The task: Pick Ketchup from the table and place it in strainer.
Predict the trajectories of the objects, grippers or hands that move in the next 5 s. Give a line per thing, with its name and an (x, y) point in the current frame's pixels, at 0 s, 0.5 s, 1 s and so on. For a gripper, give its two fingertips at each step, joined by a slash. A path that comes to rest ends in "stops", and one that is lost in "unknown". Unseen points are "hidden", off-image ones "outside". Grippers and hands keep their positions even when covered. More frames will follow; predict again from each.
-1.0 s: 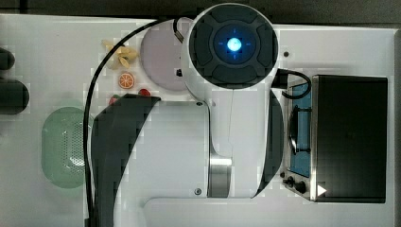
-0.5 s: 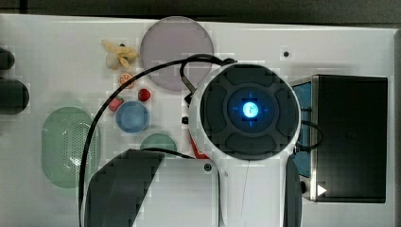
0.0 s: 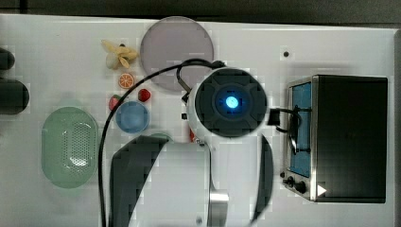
red ketchup bottle: (201, 133) hidden hidden hidden hidden hidden (200, 127) (177, 115) (112, 128) (78, 146) (77, 146)
gripper: (226, 137)/(197, 108) (219, 145)/(188, 136) (218, 132)/(189, 134) (215, 129)/(189, 135) (212, 139)/(188, 143) (211, 133)/(193, 136) (216, 138)/(196, 142) (190, 115)/(164, 120) (115, 142)/(90, 145) (69, 158)/(46, 158) (72, 164)/(47, 163)

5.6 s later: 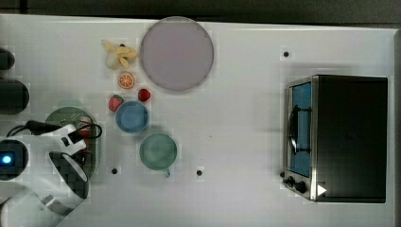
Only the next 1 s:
gripper: (86, 155)/(56, 148) (97, 149)/(62, 128) (183, 132)/(153, 99)

